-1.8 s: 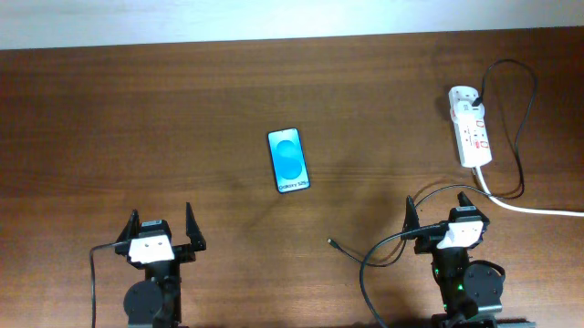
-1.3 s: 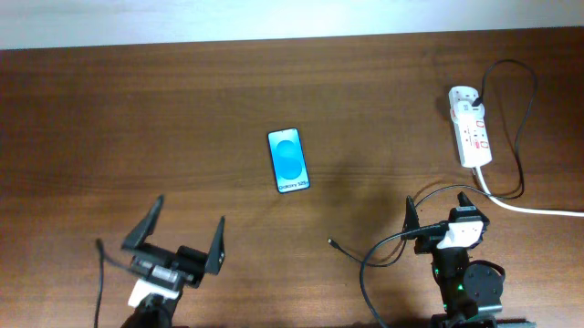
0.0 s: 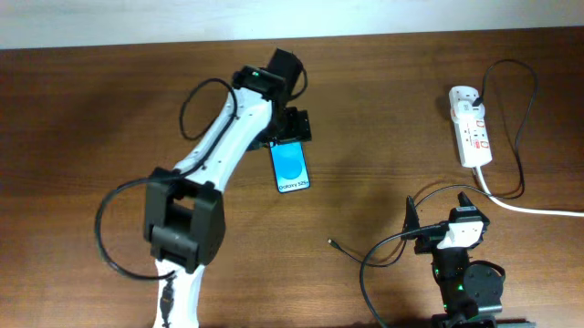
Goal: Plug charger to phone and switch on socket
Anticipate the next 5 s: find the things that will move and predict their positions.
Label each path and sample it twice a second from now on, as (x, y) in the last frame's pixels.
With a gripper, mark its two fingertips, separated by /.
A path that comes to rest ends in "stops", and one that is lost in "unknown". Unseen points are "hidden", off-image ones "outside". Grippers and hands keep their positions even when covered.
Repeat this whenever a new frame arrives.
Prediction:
blue-screen smartphone: (288, 160) (288, 160) (288, 160) (288, 160) (286, 161) (284, 161) (282, 160) (282, 160) (282, 160) (271, 159) (267, 157)
robot's left gripper: (258, 144)/(299, 137) (272, 154)/(311, 148) (266, 154)/(305, 146) (268, 161)/(306, 154) (269, 162)/(303, 156) (270, 163)/(302, 158) (263, 162)/(301, 154) (265, 163)/(302, 155) (263, 163)/(298, 156) (254, 161)/(286, 153) (256, 159)/(293, 152)

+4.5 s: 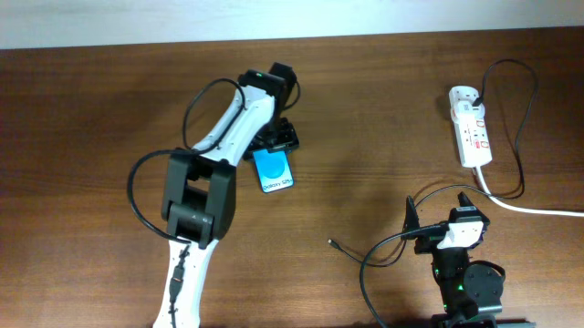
robot's left gripper: (254, 161)/(286, 153) (256, 159)/(293, 152) (241, 158)/(277, 143) (252, 161)/(289, 149) (265, 164)/(298, 144) (257, 157)/(292, 151) (257, 154)/(293, 162) (256, 151)/(295, 149) (253, 148)/(292, 147) (255, 154)/(293, 153) (253, 154)/(292, 153)

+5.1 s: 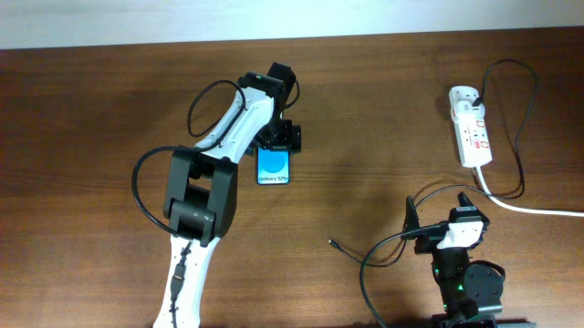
blue-screen smartphone: (273, 153) (272, 148) (285, 136) (291, 117) (288, 98) stops
robot's left gripper: (253, 154)/(292, 153) (257, 154)/(286, 154) (265, 149)/(292, 138) (301, 116)/(307, 86) (289, 108)/(290, 76) stops

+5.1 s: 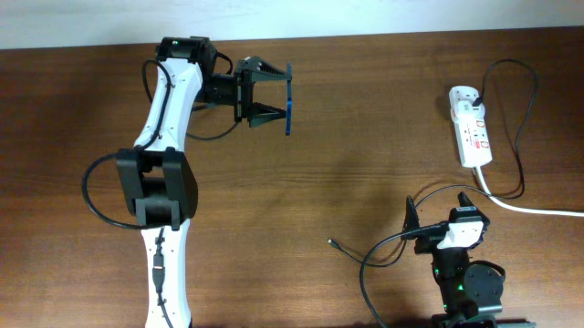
robot's right gripper: (410, 198)/(459, 194) (410, 198)/(459, 194) (410, 198)/(459, 194) (410, 198)/(459, 194) (410, 198)/(459, 194) (410, 198)/(459, 194) (370, 236)/(401, 198) (369, 171)/(406, 164) (293, 151)/(345, 133) (269, 111)/(302, 109) (283, 108)/(296, 107)

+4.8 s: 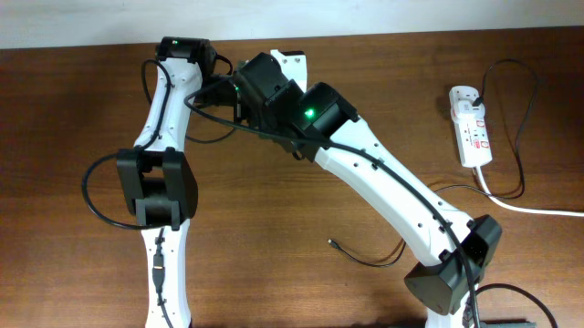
blue-screen smartphone: hidden hidden hidden hidden hidden hidden (284, 97) (281, 92) (279, 88) (265, 78) (172, 78)
robot's left gripper: (288, 110)/(290, 76) (288, 111)/(290, 76) (288, 113)/(289, 71) (288, 110)/(289, 68) (289, 101)/(289, 79) (288, 99)/(289, 82) (288, 97)/(288, 84) (283, 88)/(283, 87) (283, 80)/(283, 79) (264, 77)/(264, 77) (175, 78)/(176, 78)
robot's right gripper: (279, 110)/(297, 109) (284, 106)/(292, 105) (288, 105)/(289, 105) (298, 91)/(299, 92) (286, 102)/(286, 104) (284, 102)/(284, 103) (289, 97)/(289, 98) (284, 93)/(284, 94) (267, 58)/(293, 98) (390, 117)/(439, 137) (332, 248)/(369, 224)

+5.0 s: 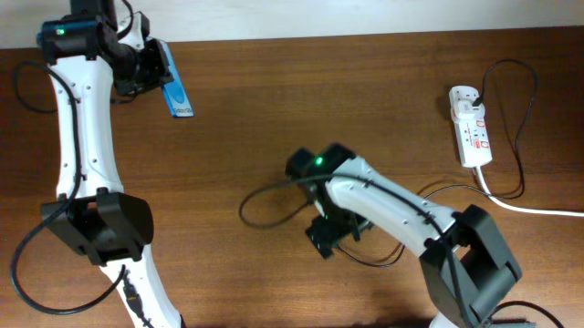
blue-screen smartphone: (172, 78) (172, 79) (171, 80) (171, 81) (174, 79) (183, 78) (202, 67) stops
black charger cable plug: (334, 244) hidden hidden hidden (316, 166) (310, 159) (303, 163) hidden hidden hidden hidden
robot's left gripper: (175, 78)/(176, 78) (167, 82)/(168, 81) (167, 82)/(168, 81) (168, 81)/(169, 81) (171, 80)/(172, 80) (179, 79)/(180, 79) (200, 68)/(200, 68) (205, 66)/(205, 66) stops
robot's right gripper: (332, 248)/(369, 224) (329, 269)/(357, 240) (335, 264)/(350, 252) (339, 243)/(343, 240) (315, 171)/(317, 171) (307, 167)/(312, 167) (295, 174)/(328, 176) (298, 185)/(323, 181) (299, 179)/(313, 176) (300, 179)/(307, 178) (300, 177)/(304, 176)

